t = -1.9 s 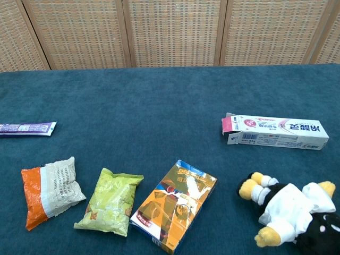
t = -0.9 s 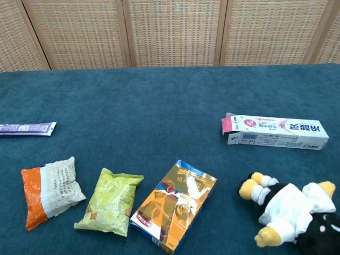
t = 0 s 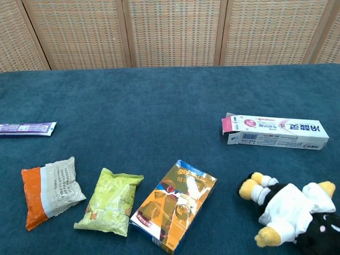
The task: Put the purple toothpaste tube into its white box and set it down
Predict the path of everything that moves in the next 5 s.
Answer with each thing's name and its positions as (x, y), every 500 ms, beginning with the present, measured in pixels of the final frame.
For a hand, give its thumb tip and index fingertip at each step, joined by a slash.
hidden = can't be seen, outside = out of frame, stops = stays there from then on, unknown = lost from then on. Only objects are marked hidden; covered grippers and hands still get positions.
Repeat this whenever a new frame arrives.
purple toothpaste tube: (24, 129) (24, 129) (24, 129) (24, 129) (27, 127) (30, 117) (27, 87) (25, 67) (28, 68) (30, 69) (31, 71)
left robot hand: outside outside outside (0, 136)/(5, 116) (8, 134)/(9, 119) (13, 124)/(12, 111) (6, 94)/(6, 79) (1, 73)/(1, 56) (4, 74)/(3, 56) (6, 76)/(6, 58) (8, 77)/(8, 60)
right robot hand: outside outside outside outside outside outside outside (329, 137)/(310, 89) (275, 143)/(256, 93) (263, 146)/(247, 100) (275, 146)/(266, 110)

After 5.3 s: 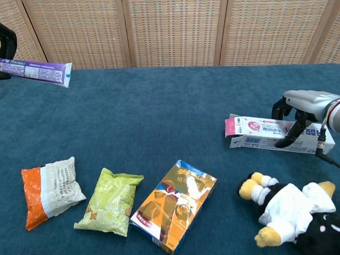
purple toothpaste tube: (32, 71) (32, 67) (47, 77) (75, 82) (85, 91) (95, 96) (105, 92) (112, 93) (110, 95) (103, 96) (108, 97)
white and pink toothpaste box: (280, 134) (266, 126) (234, 101) (221, 105) (218, 106) (215, 105) (216, 107) (215, 108) (213, 108) (212, 108) (212, 110)
left robot hand: (10, 77)/(9, 60) (10, 74)/(10, 56) (27, 83)/(28, 65) (52, 87)/(55, 68) (61, 94)/(64, 76) (72, 100)/(75, 83) (82, 98)/(85, 79) (88, 98)/(91, 80) (86, 101)/(89, 82) (79, 101)/(82, 83) (84, 103)/(86, 84)
right robot hand: (277, 146)/(274, 119) (263, 138)/(264, 110) (234, 116)/(233, 82) (221, 120)/(220, 87) (218, 121)/(216, 88) (215, 120)/(213, 88) (215, 122)/(213, 90) (214, 123)/(211, 90) (212, 123)/(210, 90) (212, 124)/(210, 91) (211, 126)/(209, 92)

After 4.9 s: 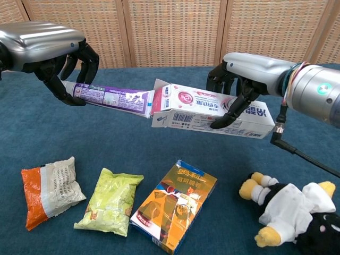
purple toothpaste tube: (108, 97) (105, 97) (94, 98) (105, 103) (109, 97) (118, 102) (129, 103) (142, 90) (157, 65) (164, 63) hidden
white and pink toothpaste box: (212, 110) (211, 109) (210, 110) (208, 111) (206, 113) (202, 114) (196, 110) (193, 100) (196, 84) (205, 70) (218, 57)
left robot hand: (84, 103)/(87, 84) (81, 103)/(84, 84) (71, 104)/(73, 86) (81, 109)/(84, 90) (86, 105)/(88, 86) (95, 109)/(97, 90) (106, 110)/(108, 91) (117, 96)/(123, 76) (126, 73)/(142, 50) (130, 66)/(151, 36) (122, 57)/(155, 13)
right robot hand: (211, 126)/(209, 92) (211, 125)/(208, 92) (209, 126)/(207, 93) (208, 127)/(205, 93) (207, 129)/(204, 95) (203, 130)/(200, 96) (198, 127)/(196, 93) (193, 115)/(194, 82) (193, 92)/(199, 64) (201, 76)/(211, 53) (214, 62)/(227, 46)

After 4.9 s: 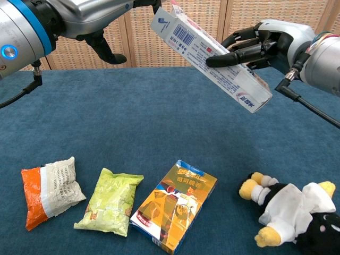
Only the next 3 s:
white and pink toothpaste box: (211, 57) (245, 57) (299, 75) (330, 106) (329, 138) (323, 155) (322, 158)
left robot hand: (125, 59)/(158, 14) (110, 51)/(142, 6) (47, 59)/(72, 0) (12, 87)/(42, 18) (0, 101)/(29, 32) (0, 103)/(27, 35) outside
right robot hand: (207, 62)/(221, 46) (240, 62)/(253, 47) (296, 85)/(305, 58) (339, 116)/(339, 87) (339, 151)/(339, 122) (337, 166)/(329, 129) (339, 138)/(337, 92)

